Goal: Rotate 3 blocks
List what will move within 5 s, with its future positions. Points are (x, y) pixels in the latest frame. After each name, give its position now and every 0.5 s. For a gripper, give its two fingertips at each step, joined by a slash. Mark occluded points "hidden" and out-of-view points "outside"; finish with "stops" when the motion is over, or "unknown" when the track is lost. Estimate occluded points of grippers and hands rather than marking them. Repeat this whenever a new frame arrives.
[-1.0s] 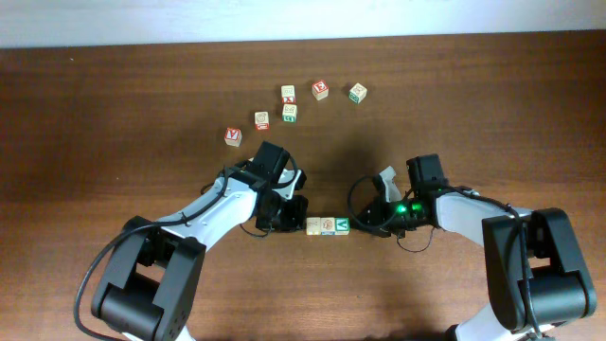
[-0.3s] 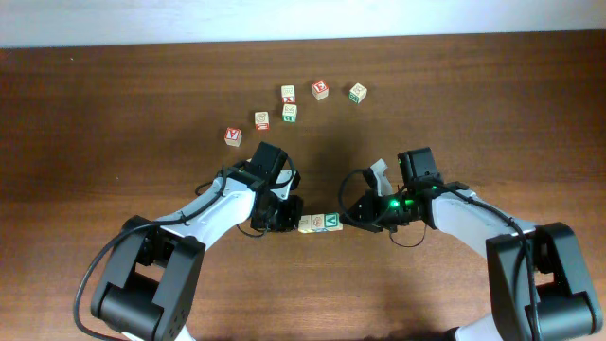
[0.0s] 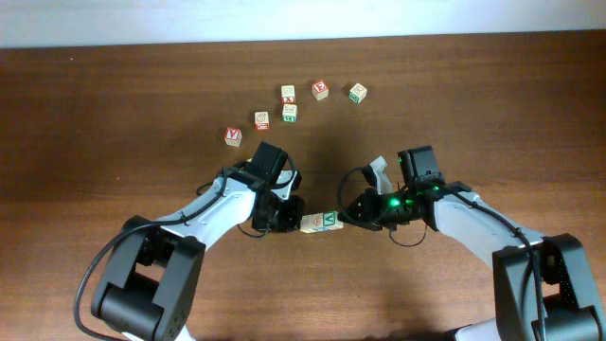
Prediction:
wooden block with green V: (332, 221) (315, 220) (311, 219) stops
robot's left gripper: (298, 226)/(298, 226) (296, 227)/(296, 227) (299, 226)/(299, 226) (271, 185)/(271, 185) (267, 180)/(267, 180) (209, 130)/(244, 131) (195, 129)/(246, 132) (195, 129)/(246, 132) (195, 129)/(246, 131) (195, 129)/(246, 132) (192, 117)/(244, 120)
robot's right gripper: (339, 216)/(340, 216) (320, 216)/(320, 216) (311, 216)/(311, 216) (308, 212)/(310, 213) (313, 209)/(316, 210) (374, 179)/(396, 177) (428, 199)/(489, 194) (465, 168)/(529, 163) (441, 200)/(496, 194) (428, 208)/(479, 202) (428, 208)/(479, 202)

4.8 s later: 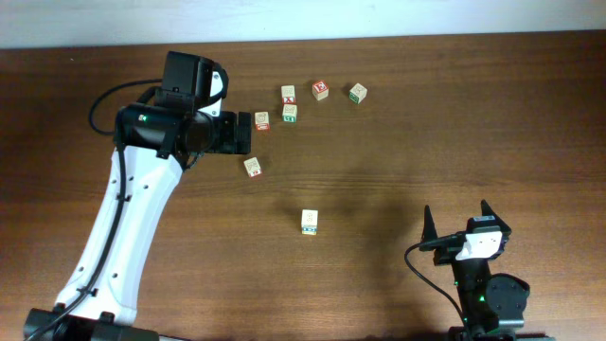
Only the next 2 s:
robot's left gripper: (195, 129)/(246, 132) (157, 130)/(209, 128) (136, 201)/(191, 200) (143, 216)/(197, 217) (143, 216)/(197, 217)

